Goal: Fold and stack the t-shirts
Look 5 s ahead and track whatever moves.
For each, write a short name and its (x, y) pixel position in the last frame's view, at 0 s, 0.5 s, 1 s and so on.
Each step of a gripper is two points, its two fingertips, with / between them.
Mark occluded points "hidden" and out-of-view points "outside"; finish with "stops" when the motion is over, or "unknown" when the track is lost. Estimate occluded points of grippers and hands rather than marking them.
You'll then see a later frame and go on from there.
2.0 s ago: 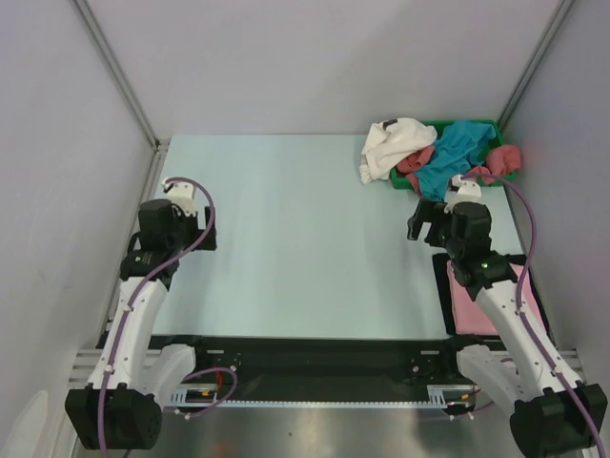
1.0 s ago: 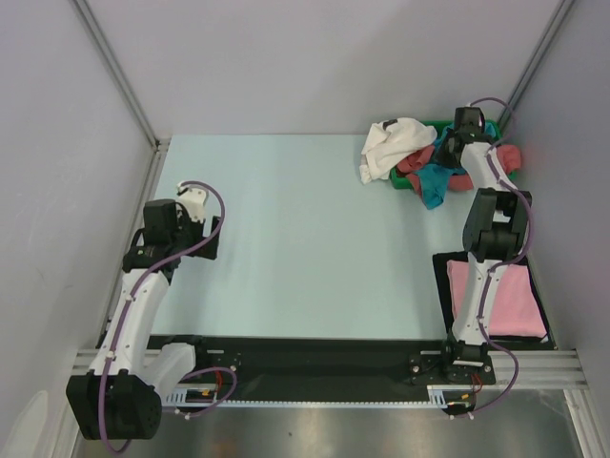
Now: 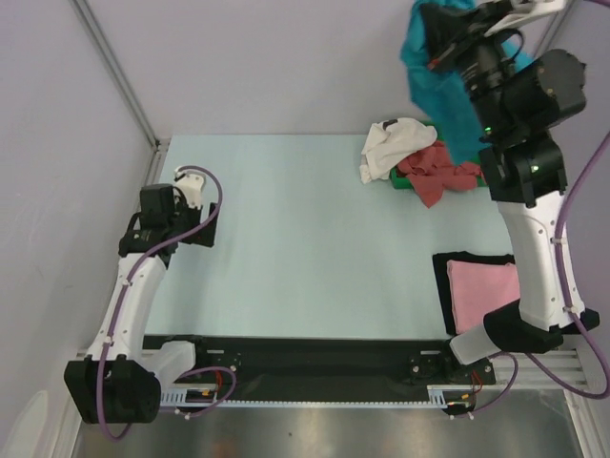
teal t-shirt: (457, 78) (283, 200) (314, 225) (315, 225) (301, 225) (294, 237) (307, 259) (329, 227) (329, 218) (329, 218) (322, 219)
robot's left gripper: (180, 223)/(213, 231) (184, 213)/(215, 223) (228, 236)/(244, 250) (220, 231)/(235, 248) (233, 234)/(233, 234) (180, 197)/(180, 197) (190, 229)/(190, 229) (229, 231)/(229, 231) (212, 217)/(230, 224) (202, 244)/(220, 251) (220, 247)/(220, 247)
robot's right gripper: (424, 3)/(424, 3) (337, 164)/(338, 164) (387, 219)/(402, 224) (374, 263)/(394, 267) (381, 264)/(381, 264) (411, 194)/(411, 194) (433, 192)/(433, 192) (382, 150)/(382, 150) (360, 127)/(380, 133) (394, 224)/(412, 229) (401, 240)/(401, 240)

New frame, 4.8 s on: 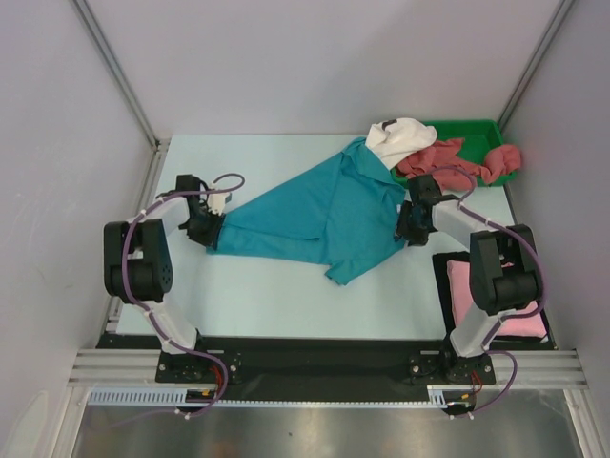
teal t-shirt: (329, 218) (313, 221) (305, 231) (304, 233) (303, 234) (303, 235) (303, 235) (302, 235) (300, 231) (326, 238) (293, 181)
robot's left gripper: (211, 246)/(217, 248) (218, 247)/(218, 247) (205, 240)/(205, 240) (209, 246)/(209, 246) (208, 247)/(208, 247) (207, 247)/(207, 247) (206, 246)/(206, 246) (207, 248)/(207, 248) (189, 213)/(189, 213) (175, 179)/(175, 179) (169, 134)/(169, 134)
robot's right gripper: (396, 239)/(408, 243) (388, 222)/(388, 222) (364, 193)/(364, 193) (359, 190)/(377, 192) (371, 255)/(390, 257) (368, 261)/(375, 261) (374, 259)/(389, 259) (373, 262)/(373, 262) (416, 210)/(416, 210) (421, 151)/(421, 151) (394, 65)/(394, 65)

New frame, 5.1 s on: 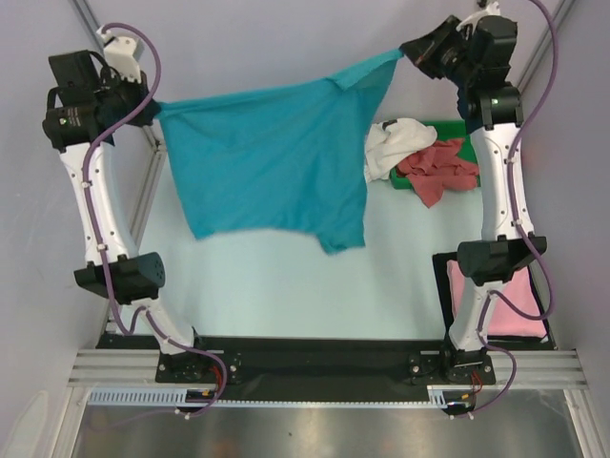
teal t-shirt: (276, 157) (300, 118) (298, 210) (293, 243) (287, 243) (284, 235) (284, 236) (284, 249) (284, 248) (283, 244) (283, 242)
robot's left gripper: (158, 107)/(158, 107) (168, 127)/(168, 127) (197, 267)/(197, 267) (184, 311)/(184, 311) (175, 267)/(175, 267) (182, 245)/(182, 245) (182, 252)/(182, 252) (172, 300)/(172, 300) (164, 283)/(164, 283) (175, 263)/(175, 263) (179, 258)/(181, 259)
robot's right gripper: (404, 46)/(404, 46) (415, 74)/(415, 74) (399, 270)/(399, 270) (395, 312)/(395, 312) (375, 258)/(375, 258) (367, 219)/(367, 219) (375, 234)/(375, 234) (387, 304)/(387, 304) (381, 309)/(381, 309) (375, 255)/(375, 255) (370, 239)/(370, 239)

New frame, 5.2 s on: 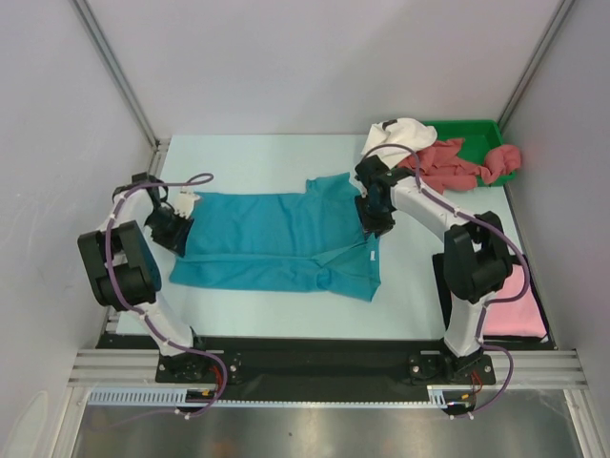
teal t-shirt: (283, 241) (283, 241) (283, 241) (283, 243) (283, 245) (284, 245) (289, 252) (298, 272) stops
robot's left gripper: (177, 252)/(184, 255) (176, 257)/(187, 263) (184, 278)/(195, 289) (188, 281)/(188, 281) (185, 287)/(194, 296) (176, 276)/(190, 280) (192, 282)/(192, 282) (196, 316)/(198, 317) (157, 268)/(184, 278) (145, 231)/(177, 235) (144, 236)/(176, 240)
robot's right gripper: (367, 237)/(375, 236) (369, 257)/(387, 258) (362, 291)/(376, 294) (378, 290)/(378, 290) (377, 290)/(390, 293) (374, 294)/(388, 300) (382, 304)/(382, 304) (397, 328)/(401, 330) (392, 285)/(393, 285) (359, 297)/(359, 297) (335, 284)/(335, 284)

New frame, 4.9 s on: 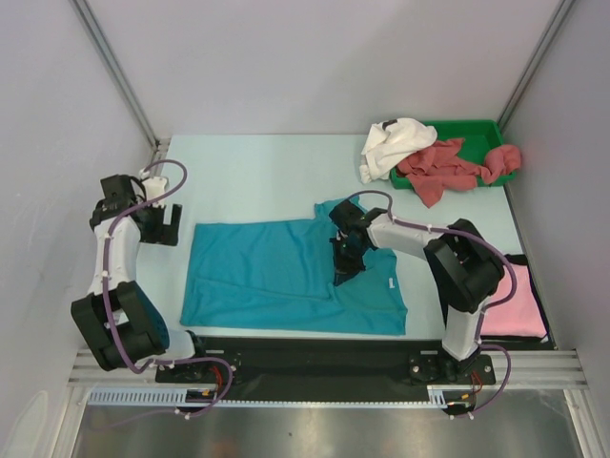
teal t-shirt: (297, 274) (297, 274) (297, 274) (297, 274) (297, 274) (297, 275) (295, 285) (295, 291) stops
robot's left gripper: (144, 236)/(176, 240) (150, 205)/(181, 205) (173, 206)/(192, 203) (183, 223)/(201, 223) (195, 225)/(208, 225) (205, 228)/(205, 228) (200, 239)/(200, 239) (194, 259)/(194, 259) (193, 256)/(193, 256) (192, 247)/(192, 247) (179, 260)/(189, 271)
robot's right gripper: (336, 284)/(336, 284) (329, 228)/(343, 228) (352, 190)/(366, 192) (351, 197)/(355, 198) (352, 201)/(352, 201) (356, 204)/(356, 204) (374, 245)/(374, 245) (378, 278)/(378, 278) (375, 288)/(375, 288) (376, 288)/(376, 288) (370, 283)/(387, 285)

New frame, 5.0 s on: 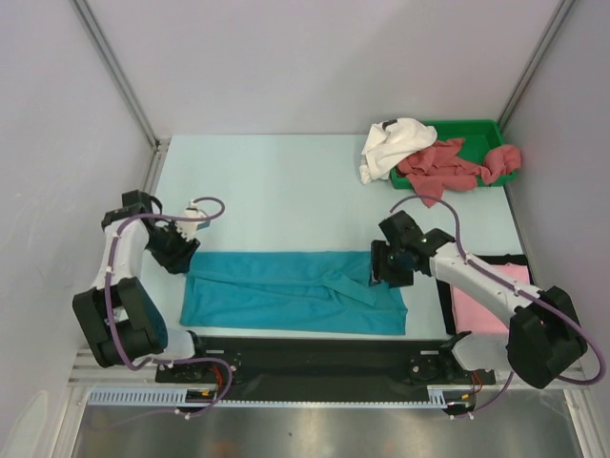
robot's left gripper: (179, 260)/(189, 271) (192, 241)/(210, 256) (193, 241)/(211, 255) (195, 242)/(213, 255) (226, 234)/(241, 249) (224, 240)/(239, 255) (301, 257)/(305, 279) (310, 238)/(318, 259) (298, 242)/(307, 255) stops
robot's right gripper: (370, 283)/(387, 285) (327, 271)/(344, 268) (326, 282)/(326, 282) (320, 314)/(333, 307) (354, 295)/(354, 295) (359, 317)/(359, 317) (383, 268)/(391, 270) (383, 246)/(390, 250) (390, 254)/(390, 254) (389, 247)/(397, 251) (383, 266)/(392, 270)

